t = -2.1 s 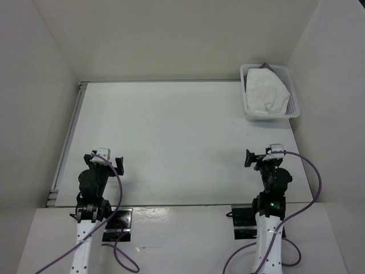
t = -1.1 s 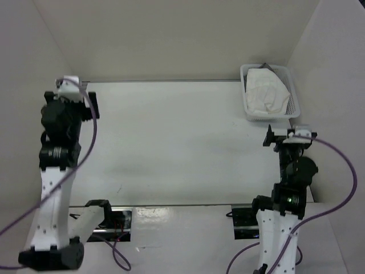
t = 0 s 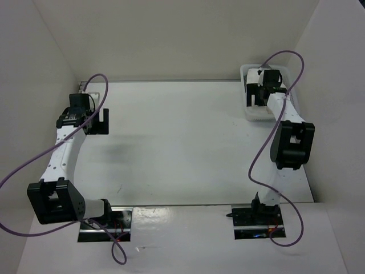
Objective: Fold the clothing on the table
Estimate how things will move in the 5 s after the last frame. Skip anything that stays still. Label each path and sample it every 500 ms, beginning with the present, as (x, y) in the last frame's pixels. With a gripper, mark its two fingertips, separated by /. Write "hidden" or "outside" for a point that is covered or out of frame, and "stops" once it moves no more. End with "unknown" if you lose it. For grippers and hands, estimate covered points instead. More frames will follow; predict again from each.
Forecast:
white pleated skirt: (266, 93) (266, 93) (253, 83) (217, 107) (209, 148) (210, 160) (210, 162) (210, 162) (212, 162) (213, 163) (202, 157)
robot's left gripper: (84, 130)/(105, 130) (83, 134)/(104, 135) (85, 136)/(105, 137) (82, 135)/(103, 137) (81, 136)/(102, 137) (89, 135)/(109, 139) (139, 128)/(148, 130) (166, 133)/(175, 131) (174, 137)/(181, 136) (183, 142)/(183, 142) (169, 124)/(169, 124)
robot's right gripper: (250, 104)/(268, 103) (261, 102)/(261, 102) (264, 51)/(264, 51) (227, 76)/(227, 76) (216, 97)/(226, 91) (211, 111)/(226, 102) (220, 127)/(235, 118) (238, 121)/(256, 114) (244, 120)/(262, 115) (243, 120)/(262, 115) (241, 124)/(257, 119)

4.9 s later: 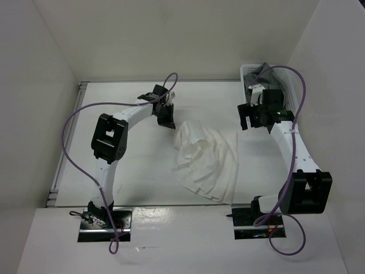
white pleated skirt: (206, 161) (193, 150) (193, 150) (193, 150) (193, 151) (194, 152) (194, 154) (192, 156) (191, 151) (189, 128) (183, 116)
robot's left gripper: (174, 128)/(174, 128) (158, 124)/(158, 124) (158, 124)/(158, 124) (159, 124)/(159, 124) (160, 125)/(160, 125) (162, 126)/(162, 126) (162, 126)/(162, 126) (161, 127)/(161, 127) (159, 126)/(159, 126) (145, 87)/(145, 87) (136, 90)/(136, 90)
robot's right gripper: (242, 124)/(259, 119) (232, 124)/(245, 121) (218, 124)/(227, 122) (216, 123)/(224, 121) (214, 122)/(220, 121) (212, 123)/(217, 121) (215, 126)/(222, 123) (217, 128)/(220, 127) (217, 123)/(217, 123) (219, 93)/(219, 93) (223, 87)/(223, 87)

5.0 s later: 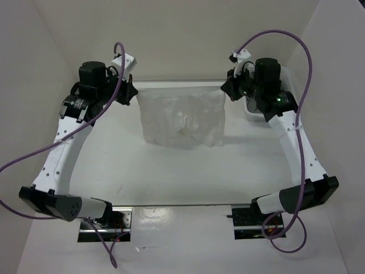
white pleated skirt: (182, 116) (156, 134) (125, 153) (122, 152) (119, 151) (117, 153) (116, 156) (116, 159) (116, 161) stops
robot's left gripper: (136, 90)/(136, 90) (106, 102)/(106, 102) (115, 115)/(115, 115) (122, 107)/(122, 107) (106, 114)/(106, 114) (98, 124)/(98, 124) (100, 134)/(100, 134) (98, 136)/(98, 136) (98, 140)/(98, 140) (98, 140)/(98, 140) (96, 142)/(96, 142)
robot's right gripper: (223, 87)/(223, 87) (237, 95)/(237, 95) (225, 110)/(230, 105) (191, 135)/(199, 126) (174, 140)/(182, 132) (161, 142)/(169, 136) (152, 137)/(161, 134) (155, 136)/(164, 133) (153, 139)/(162, 137) (148, 144)/(155, 141) (150, 140)/(157, 138)

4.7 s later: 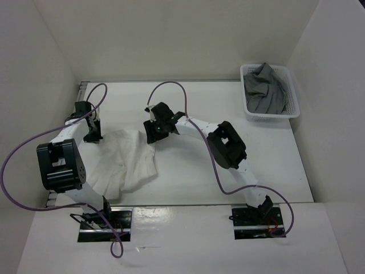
white pleated skirt: (116, 162) (116, 162) (116, 163) (121, 162) (144, 131) (159, 118) (159, 132) (159, 140) (158, 143) (158, 146) (160, 149)
robot's left gripper: (97, 142)/(97, 142) (97, 142)/(97, 142) (97, 142)/(97, 142) (97, 143)/(97, 143) (105, 105)/(105, 105) (127, 95)/(127, 95) (124, 98)/(124, 98) (123, 103)/(123, 103) (119, 101)/(119, 101) (108, 112)/(108, 112) (125, 104)/(125, 104)
robot's right gripper: (148, 143)/(155, 140) (150, 140)/(156, 138) (149, 142)/(153, 141) (153, 141)/(153, 141) (174, 94)/(174, 94) (182, 87)/(182, 87) (182, 93)/(182, 93) (181, 96)/(181, 96) (184, 96)/(184, 96) (194, 98)/(194, 98) (179, 109)/(179, 109)

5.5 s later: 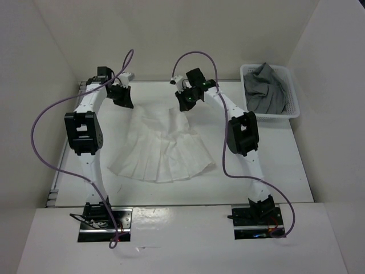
white pleated skirt: (162, 148) (155, 133) (155, 133) (155, 133) (155, 133) (161, 138) (168, 144) (173, 148) stops
robot's left gripper: (133, 106)/(133, 106) (121, 88)/(133, 91) (86, 98)/(104, 98) (77, 131)/(97, 128) (76, 139)/(96, 136) (75, 139)/(95, 136) (75, 139)/(95, 136) (77, 139)/(97, 136) (77, 139)/(97, 136) (78, 138)/(97, 136) (84, 137)/(103, 135)
robot's right gripper: (180, 110)/(180, 110) (183, 93)/(197, 86) (174, 104)/(189, 95) (150, 121)/(165, 115) (150, 115)/(165, 111) (152, 121)/(167, 117) (167, 130)/(182, 126) (172, 135)/(187, 129) (172, 136)/(186, 127) (174, 133)/(187, 123) (195, 118)/(210, 111)

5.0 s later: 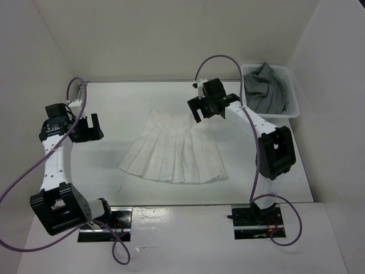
robot's left gripper: (84, 137)/(103, 135) (87, 138)/(105, 135) (87, 137)/(105, 135) (88, 138)/(105, 136) (96, 125)/(111, 124) (141, 111)/(149, 112) (143, 113)/(151, 114) (147, 113)/(153, 113) (150, 112)/(150, 112) stops
robot's right gripper: (195, 119)/(210, 111) (203, 135)/(217, 127) (205, 138)/(219, 130) (205, 134)/(219, 126) (200, 124)/(214, 116) (219, 115)/(229, 111) (223, 119)/(233, 115) (223, 119)/(233, 116) (221, 119)/(231, 116) (208, 118)/(215, 116) (205, 118)/(210, 117)

